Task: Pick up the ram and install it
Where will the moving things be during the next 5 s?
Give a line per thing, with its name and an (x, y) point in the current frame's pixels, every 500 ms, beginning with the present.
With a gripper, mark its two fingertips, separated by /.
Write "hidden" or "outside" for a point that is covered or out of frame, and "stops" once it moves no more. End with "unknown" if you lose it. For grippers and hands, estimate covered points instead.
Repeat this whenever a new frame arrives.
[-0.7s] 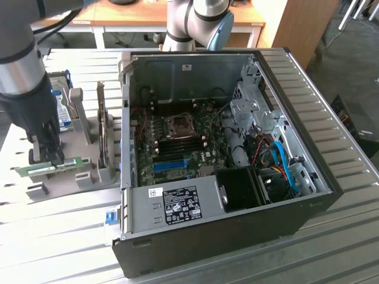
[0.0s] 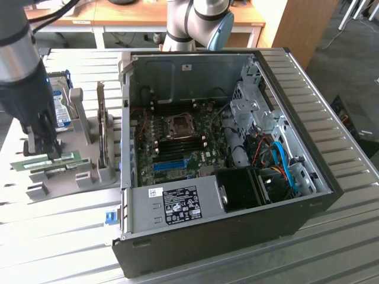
green RAM stick: (46, 161) (43, 157) (40, 152) (37, 147) (33, 141) (30, 135) (28, 128) (26, 123) (24, 118) (21, 113) (19, 109)
black robot gripper: (54, 159)/(54, 155) (53, 154)/(52, 151) (50, 149)/(50, 146) (47, 144)/(47, 140) (43, 137)/(43, 134) (40, 131)/(40, 128) (37, 125)/(37, 122) (35, 120)/(35, 116) (32, 114)/(32, 111) (29, 108)/(29, 105) (26, 104)/(27, 100)

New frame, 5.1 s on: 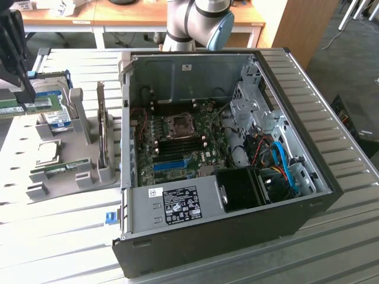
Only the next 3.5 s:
green RAM stick: (19, 108) (18, 107) (20, 107) (22, 106) (27, 106) (33, 106) (40, 105) (47, 105)
black robot gripper: (26, 103)/(27, 99) (25, 102)/(26, 99) (27, 102)/(28, 99) (30, 102)/(30, 98) (35, 102)/(35, 98) (41, 102)/(42, 98) (49, 101)/(49, 97) (58, 100)/(58, 97)

